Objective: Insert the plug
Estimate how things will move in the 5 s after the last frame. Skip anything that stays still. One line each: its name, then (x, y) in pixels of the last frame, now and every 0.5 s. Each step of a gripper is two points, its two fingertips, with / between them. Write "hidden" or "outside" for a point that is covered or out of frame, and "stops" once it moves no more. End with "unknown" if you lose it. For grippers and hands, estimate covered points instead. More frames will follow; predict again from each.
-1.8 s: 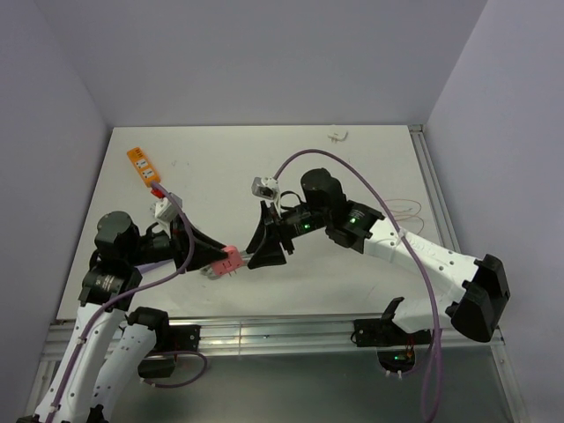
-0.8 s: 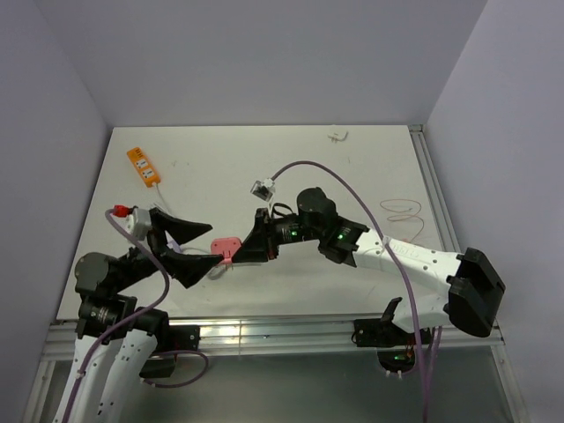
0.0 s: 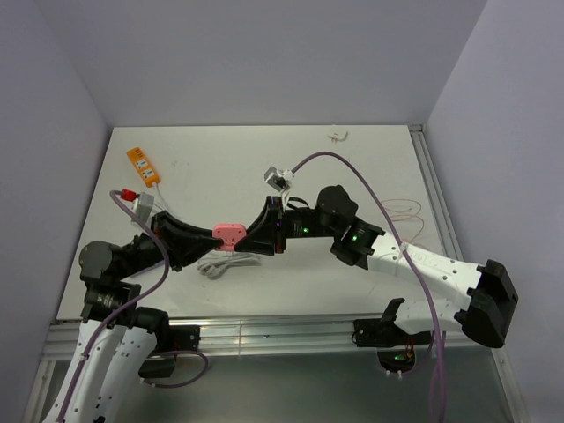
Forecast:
pink plug adapter: (229, 237) (231, 239) (231, 234) (227, 225) (206, 215) (177, 228) (172, 232) (195, 208) (190, 205) (186, 214) (178, 231)
robot's left gripper: (221, 235)/(222, 238) (222, 236)/(223, 238) (222, 238)/(223, 241) (183, 202)/(207, 205) (130, 220)/(158, 197) (101, 259)/(115, 230) (122, 274)/(135, 242) (146, 286)/(150, 254) (150, 278)/(147, 249) (148, 276)/(145, 249) (145, 271)/(146, 255)
robot's right gripper: (234, 246)/(234, 243) (225, 231)/(226, 222) (230, 243)/(230, 241) (229, 224)/(231, 220) (209, 219)/(210, 216) (177, 234)/(178, 229) (175, 240)/(176, 236) (193, 205)/(195, 200) (191, 207)/(193, 203) (187, 216)/(188, 212) (174, 227)/(175, 222)

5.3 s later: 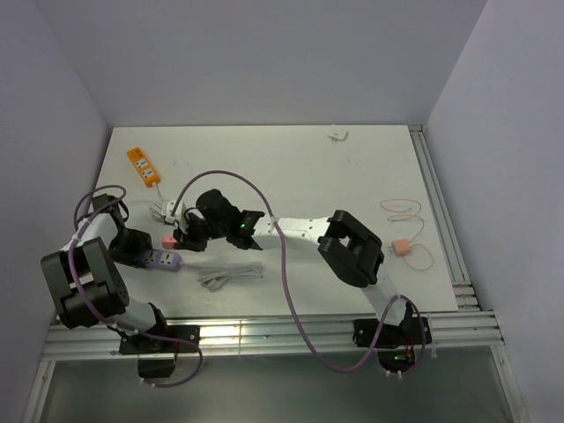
pink plug adapter: (172, 242) (163, 254) (160, 256) (158, 256) (158, 256) (158, 256) (159, 256) (160, 255) (161, 255) stops
robot's right gripper: (174, 247)/(175, 242) (165, 258)/(166, 254) (163, 258)/(164, 254) (161, 259)/(161, 255) (161, 259)/(162, 254) (162, 258)/(163, 254) (163, 258)/(164, 254) (165, 258)/(166, 253) (165, 258)/(167, 253) (167, 257)/(168, 253) (170, 261)/(171, 256)

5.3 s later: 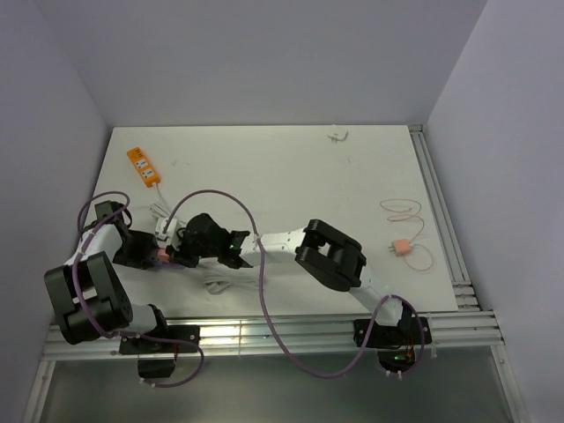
robot's left gripper: (153, 267)/(158, 251) (154, 267)/(159, 251) (154, 267)/(159, 251) (154, 267)/(159, 251) (157, 266)/(162, 250) (157, 281)/(167, 252) (129, 257)/(140, 225) (144, 214)/(162, 188) (189, 213)/(210, 196) (197, 213)/(218, 199) (200, 214)/(222, 201)
robot's right gripper: (171, 260)/(172, 256) (172, 260)/(174, 256) (172, 261)/(172, 256) (172, 259)/(173, 255) (177, 265)/(181, 248) (177, 236)/(189, 208) (244, 176)/(272, 167) (367, 184)/(393, 201) (388, 235)/(405, 252) (391, 240)/(407, 258) (394, 237)/(407, 253)

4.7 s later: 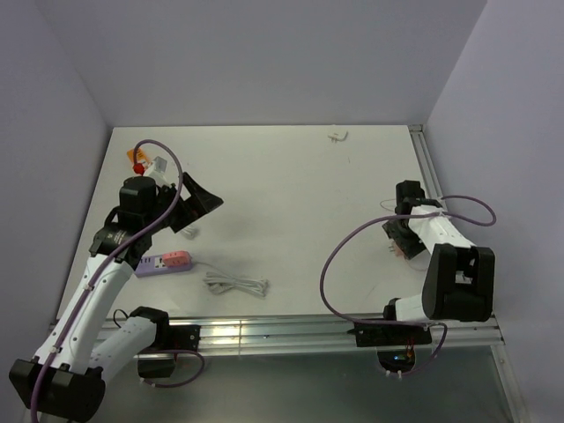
peach charger with thin cable: (401, 248) (399, 245) (359, 215) (314, 210) (294, 204) (289, 204) (287, 204) (263, 196) (260, 204) (262, 215) (258, 217)
robot's left gripper: (199, 214)/(221, 200) (200, 214)/(222, 202) (222, 215)/(235, 211) (252, 208)/(267, 210) (270, 212)/(287, 212) (279, 207)/(293, 207) (284, 205)/(291, 205) (259, 202)/(264, 201) (259, 218)/(262, 219) (259, 222)/(261, 224) (253, 220)/(255, 222)
robot's right gripper: (393, 239)/(408, 257) (396, 240)/(404, 251) (355, 209)/(366, 219) (301, 201)/(312, 210) (287, 195)/(297, 204) (284, 195)/(293, 204) (282, 197)/(292, 206) (274, 195)/(295, 206) (271, 218)/(278, 213) (275, 224)/(279, 219) (271, 227)/(278, 220)

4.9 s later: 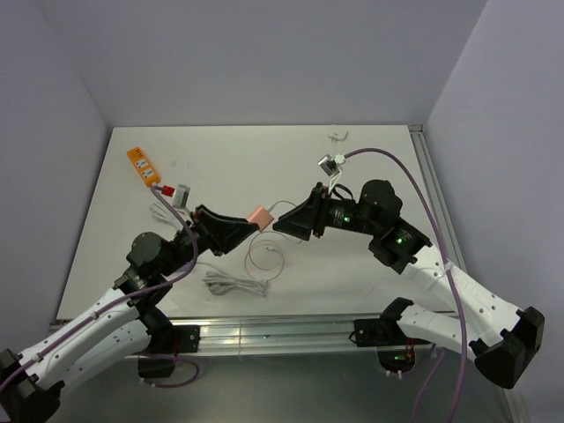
peach charger with thin cable: (259, 218) (256, 214) (256, 213) (255, 214) (251, 211) (227, 192) (188, 207) (185, 208) (157, 239) (152, 246) (155, 244)
robot's left gripper: (255, 221)/(256, 223) (252, 217)/(254, 219) (253, 218)/(254, 220) (253, 218)/(254, 221) (250, 215)/(251, 217) (182, 213)/(193, 203) (143, 237)/(159, 220) (98, 259)/(106, 237) (111, 277)/(114, 255) (123, 288)/(128, 260) (133, 281)/(138, 260)
robot's right gripper: (273, 225)/(278, 219) (264, 225)/(270, 217) (260, 214)/(266, 209) (255, 208)/(258, 205) (250, 206)/(252, 202) (222, 187)/(227, 182) (184, 204)/(188, 197) (181, 206)/(184, 199) (148, 244)/(149, 235) stops

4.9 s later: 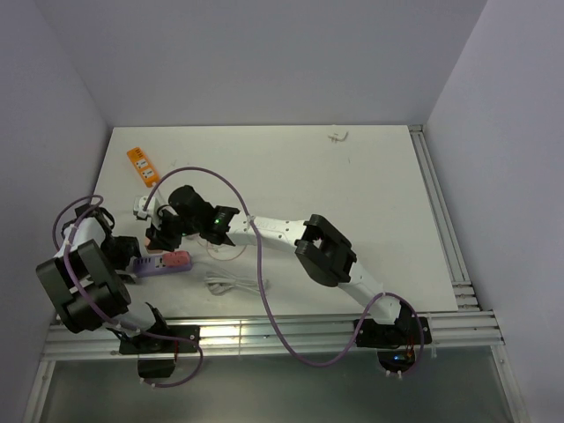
peach charger with thin cable: (154, 243) (159, 248) (156, 256) (155, 258) hidden hidden hidden hidden hidden hidden hidden
robot's right gripper: (148, 248)/(150, 239) (153, 253)/(154, 244) (151, 260)/(152, 251) (147, 263)/(148, 254) (147, 266)/(147, 257) (146, 265)/(147, 256) (152, 265)/(153, 256) stops

